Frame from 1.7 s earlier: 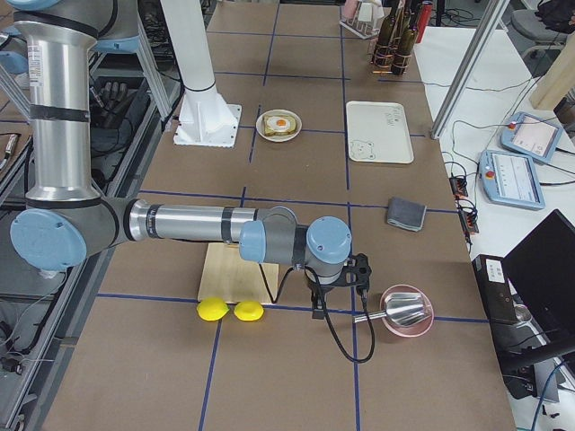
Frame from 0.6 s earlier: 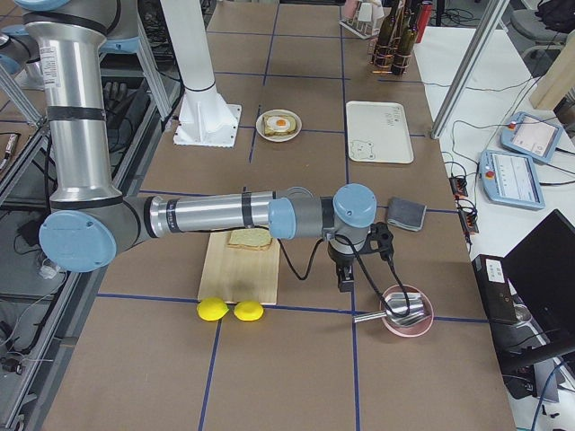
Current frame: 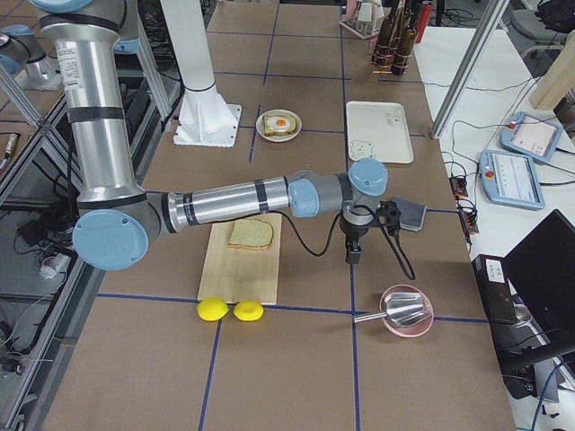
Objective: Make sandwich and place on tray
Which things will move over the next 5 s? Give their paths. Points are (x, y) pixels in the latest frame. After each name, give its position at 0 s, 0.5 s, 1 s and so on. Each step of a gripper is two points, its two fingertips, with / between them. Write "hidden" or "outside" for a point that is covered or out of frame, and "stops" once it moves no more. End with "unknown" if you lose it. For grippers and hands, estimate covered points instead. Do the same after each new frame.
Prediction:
plain bread slice: (251, 234) (251, 234) (251, 234) (251, 234) (251, 234) (251, 234) (251, 234) (251, 234) (251, 234) (252, 232) (258, 218)
robot's left gripper: (342, 9)/(342, 15) (333, 37)/(335, 41) (324, 49)/(327, 53) (318, 59)/(321, 63) (313, 65)/(317, 69) stops
robot's right gripper: (346, 234)/(349, 261) (332, 217)/(332, 243) (299, 210)/(296, 235) (270, 222)/(268, 246) (258, 228)/(256, 251) (252, 233)/(249, 254) (247, 238)/(245, 253) (245, 241)/(244, 255) (244, 247)/(244, 250) (247, 241)/(247, 243) (256, 223)/(256, 225)

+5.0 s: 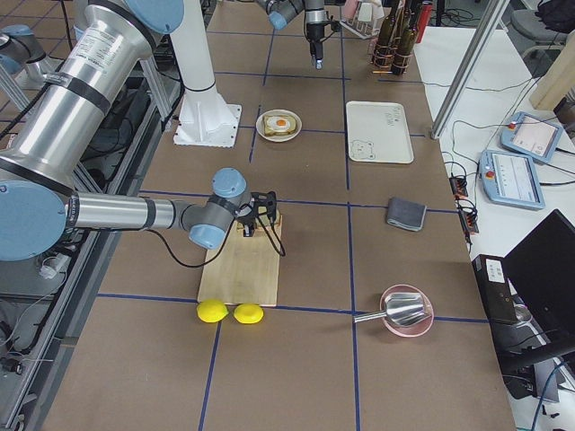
plain bread slice: (258, 219) (268, 187) (278, 155) (288, 124) (284, 120) stops
robot's left gripper: (313, 66)/(317, 70) (313, 66)/(317, 70) (314, 67)/(317, 71) (313, 67)/(317, 71) (313, 68)/(317, 71) (313, 68)/(317, 72) (313, 69)/(317, 72) (311, 72)/(314, 76) (295, 88)/(298, 92) (281, 102)/(283, 106) (276, 110)/(277, 113)
robot's right gripper: (255, 224)/(255, 226) (274, 192)/(273, 193) (294, 147)/(294, 149) (284, 120)/(284, 121) (279, 119)/(279, 120) (278, 122)/(278, 123) (277, 124)/(277, 126) (282, 115)/(281, 128) (297, 114)/(293, 132) (307, 120)/(304, 138) (308, 122)/(306, 140)

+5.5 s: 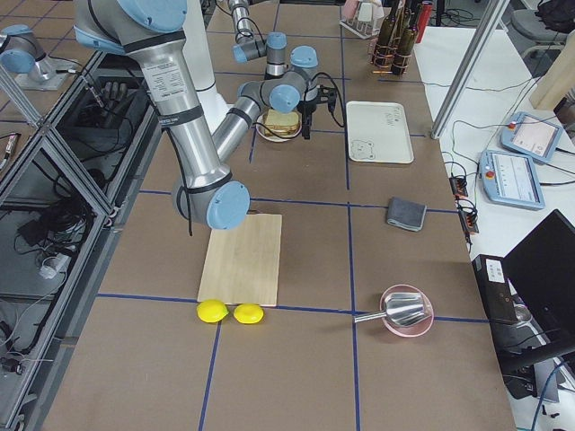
plain bread slice: (280, 120) (282, 119) (283, 119) hidden (341, 110) (356, 111) (374, 111) (382, 115) stops
white plate with egg toast: (279, 126) (280, 125) (283, 123) (301, 114) (333, 117) (354, 119) (372, 120) (380, 124) stops
robot's left gripper: (271, 114)/(272, 117) (272, 114)/(272, 114) (277, 108)/(277, 108) (291, 101)/(291, 102) (313, 107)/(314, 107) (340, 111)/(341, 111) (354, 118)/(355, 117) (356, 121)/(358, 121) (351, 120)/(359, 118) (341, 105)/(351, 105) (323, 70)/(332, 71)
robot's right gripper: (309, 121)/(307, 139) (312, 124)/(310, 142) (310, 140)/(311, 158) (311, 165)/(316, 182) (310, 194)/(318, 214) (311, 220)/(318, 246) (313, 223)/(319, 249) (314, 222)/(321, 248) (315, 221)/(322, 247) (315, 222)/(321, 248) (314, 234)/(319, 262)

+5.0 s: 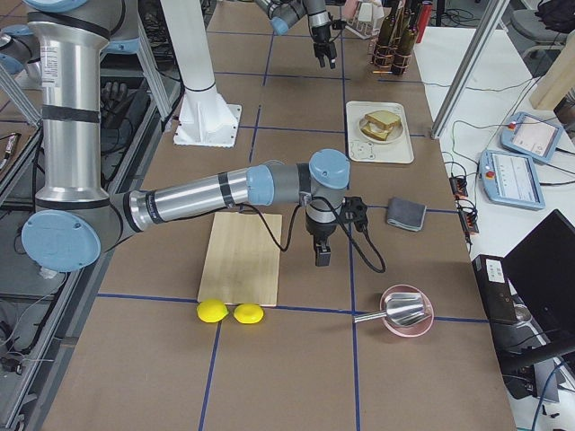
robot's left gripper: (323, 71)/(332, 73) (334, 36)/(339, 42) (340, 8)/(340, 18) outside/(328, 0) outside/(317, 2) outside stops
robot's right gripper: (314, 233)/(319, 261) (312, 247)/(318, 277) (313, 247)/(317, 277) (313, 249)/(315, 280) (313, 251)/(315, 282) (313, 256)/(313, 288) (311, 262)/(310, 294) (309, 269)/(306, 302) (308, 272)/(306, 305) stops

